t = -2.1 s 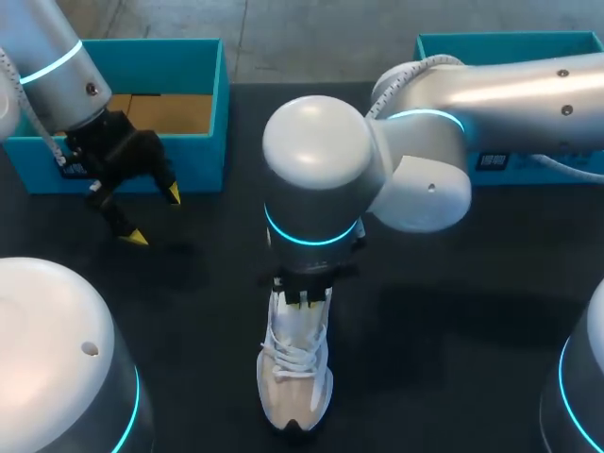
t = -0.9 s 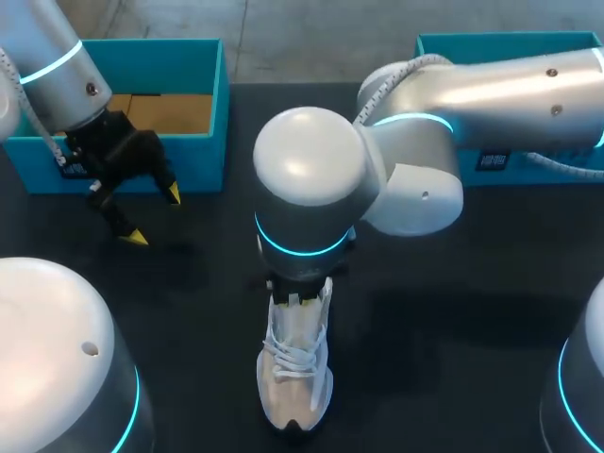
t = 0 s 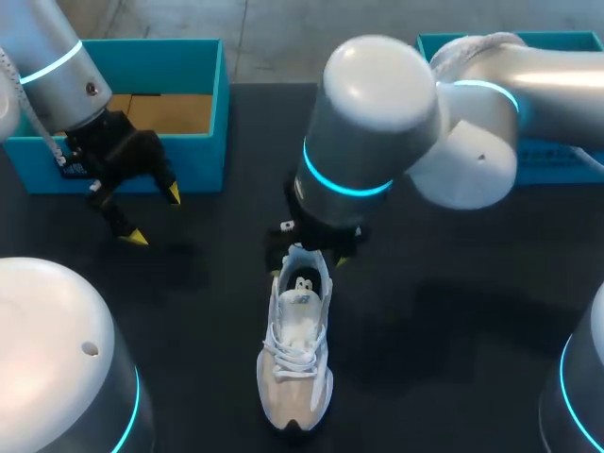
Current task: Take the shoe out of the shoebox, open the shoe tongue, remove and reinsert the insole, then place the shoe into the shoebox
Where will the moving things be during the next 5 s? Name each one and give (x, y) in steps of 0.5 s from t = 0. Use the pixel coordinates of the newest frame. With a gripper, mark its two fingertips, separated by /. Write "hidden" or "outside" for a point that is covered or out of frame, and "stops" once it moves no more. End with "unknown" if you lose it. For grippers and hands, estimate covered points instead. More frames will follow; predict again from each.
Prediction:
beige and white sneaker: (296, 342) (296, 342) (296, 342) (296, 342) (296, 342) (296, 342) (296, 342) (296, 342) (298, 341) (300, 340) (301, 329)
robot's right gripper: (278, 272)/(331, 261) (283, 272)/(330, 253) (288, 271)/(318, 234) (282, 269)/(308, 230) (296, 269)/(307, 224) (294, 269)/(301, 225) (298, 271)/(304, 229) (304, 275)/(309, 235) (307, 268)/(309, 244) (303, 270)/(306, 248) (304, 263)/(304, 258)

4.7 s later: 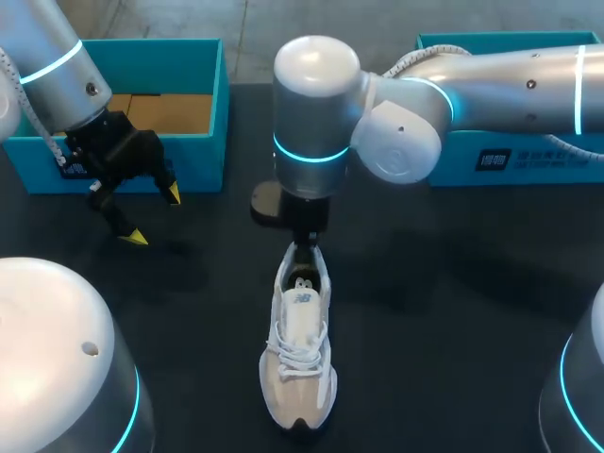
beige and white sneaker: (299, 340) (303, 320) (307, 301) (326, 266) (334, 259) (387, 197) (405, 182) (427, 152) (477, 106) (493, 78) (502, 70)
robot's right gripper: (303, 266)/(305, 253) (305, 261)/(306, 256) (318, 225)/(319, 219) (331, 189)/(331, 183) (344, 180)/(345, 175) (384, 127)/(384, 121) (407, 107)/(407, 102) (424, 87)/(424, 81) (471, 40)/(470, 35) (485, 25)/(484, 20) (493, 21)/(493, 16)

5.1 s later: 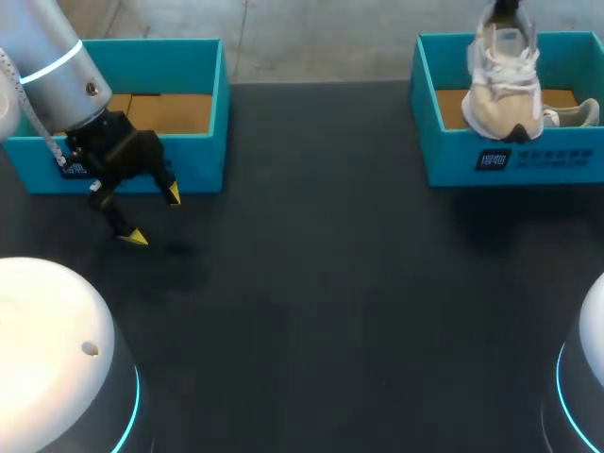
beige and white sneaker: (504, 69) (534, 56) (536, 54) (543, 50) (547, 47) (538, 45) (528, 42) (526, 44) (516, 31) (527, 26) (526, 24)
robot's left gripper: (173, 205)/(145, 241) (173, 205)/(145, 241) (173, 205)/(145, 241) (163, 197)/(139, 234) (141, 180)/(137, 213) (106, 167)/(125, 189) (76, 160)/(107, 171) (74, 159)/(105, 169) (54, 143)/(100, 138) (32, 130)/(81, 119) (31, 129)/(80, 118)
robot's right gripper: (502, 19)/(502, 15) (523, 13)/(523, 8) (524, 12)/(524, 7) (534, 12)/(533, 8) (539, 10)/(539, 6) (542, 10)/(543, 6) (561, 14)/(563, 11) (562, 16)/(565, 13) (575, 17)/(580, 15) (597, 22)/(602, 21) (595, 22)/(601, 20)

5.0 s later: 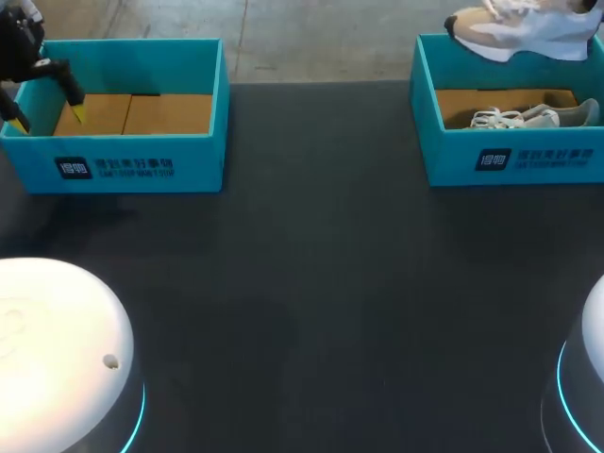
beige and white sneaker: (526, 24) (532, 31) (533, 33) (532, 35) (531, 45) (528, 50) (529, 52) (530, 54) (528, 59) (522, 66) (519, 70)
robot's left gripper: (31, 129)/(80, 118) (17, 123)/(67, 116) stops
robot's right gripper: (595, 22)/(601, 20) outside outside outside (600, 41)/outside (596, 46)/(601, 45) (599, 43)/outside (594, 45)/(599, 43) (591, 54)/(596, 52) (584, 61)/(590, 59) (582, 65)/(587, 64)

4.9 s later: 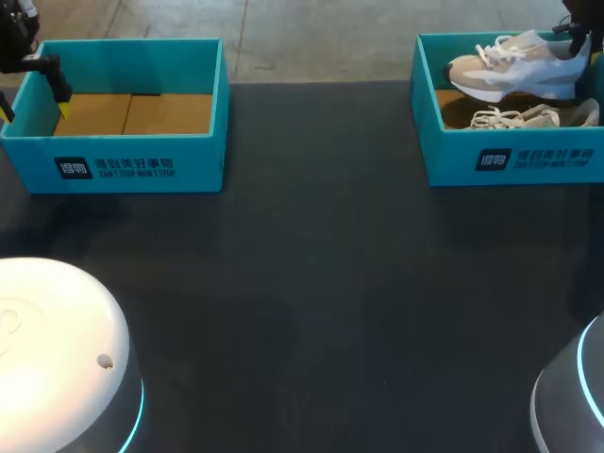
beige and white sneaker: (519, 70) (518, 73) (517, 76) (515, 78) (512, 83) (508, 86) stops
robot's right gripper: (582, 65)/(587, 64) (578, 68)/(583, 67) (574, 71)/(580, 70) (578, 76)/(583, 75) (573, 82)/(579, 81) (568, 87)/(573, 86) (566, 88)/(571, 87) (567, 90)/(572, 89) (568, 88)/(573, 87) (567, 90)/(572, 90) (565, 92)/(574, 91)

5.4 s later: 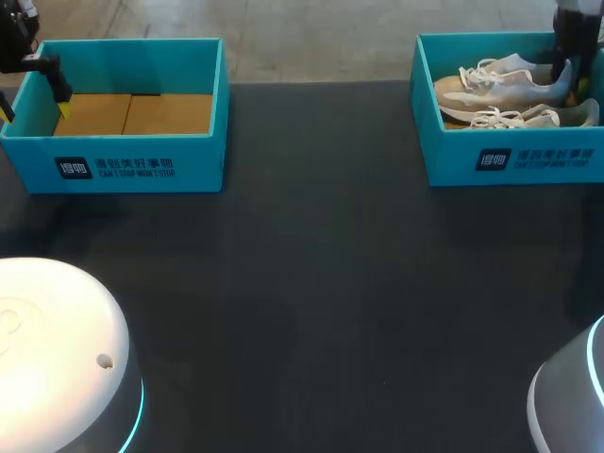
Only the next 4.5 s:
robot's right gripper: (561, 90)/(575, 89) (560, 88)/(578, 87) (558, 88)/(578, 86) (552, 81)/(588, 77) (551, 68)/(590, 63) (553, 53)/(597, 49) (556, 45)/(601, 44) (539, 63)/(585, 64) (537, 80)/(586, 82) (535, 89)/(585, 90)

